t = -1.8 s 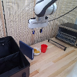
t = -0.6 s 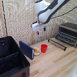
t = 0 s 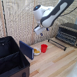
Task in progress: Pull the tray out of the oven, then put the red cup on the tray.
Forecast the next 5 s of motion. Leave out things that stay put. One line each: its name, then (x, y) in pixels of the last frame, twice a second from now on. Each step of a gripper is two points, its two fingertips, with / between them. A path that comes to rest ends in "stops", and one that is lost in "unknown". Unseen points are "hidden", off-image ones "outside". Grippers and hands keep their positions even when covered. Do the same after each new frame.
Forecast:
gripper: (47, 31)/(42, 35) (50, 30)/(46, 35) (53, 29)/(50, 35) (57, 28)/(54, 34) (60, 29)/(57, 34) (62, 30)/(59, 35) (65, 32)/(61, 36) (67, 33)/(64, 37) (69, 35)/(65, 39) (69, 35)/(66, 39) (68, 36)/(68, 36)

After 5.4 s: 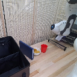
dark metal oven tray: (70, 34) (67, 35) (67, 35) stops
gripper: (67, 36)/(67, 36) (64, 37)/(63, 38) (63, 38)/(62, 38) (62, 35)/(60, 38) (61, 31)/(58, 36) (60, 32)/(56, 36) (58, 28)/(53, 33) (55, 27)/(48, 30) (55, 29)/(48, 31) (56, 34)/(49, 36) (54, 39)/(48, 41)

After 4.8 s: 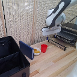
red cup: (44, 48) (44, 48) (44, 48) (44, 48) (45, 48) (45, 43) (45, 38) (46, 32) (49, 27) (54, 27) (59, 27)
gripper: (55, 37)/(49, 39) (53, 43)/(47, 44) (52, 47)/(46, 48) (51, 48)/(47, 49) (49, 49)/(48, 49) (48, 46)/(48, 46) (49, 39)/(49, 39) (49, 33)/(49, 33) (51, 28)/(51, 28) (58, 26)/(58, 26) (63, 27)/(63, 27)

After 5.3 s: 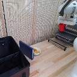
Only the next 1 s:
red cup: (62, 27) (64, 29) (64, 33)
gripper: (65, 28)/(65, 28) (68, 30)/(68, 30) (69, 32)/(68, 31)

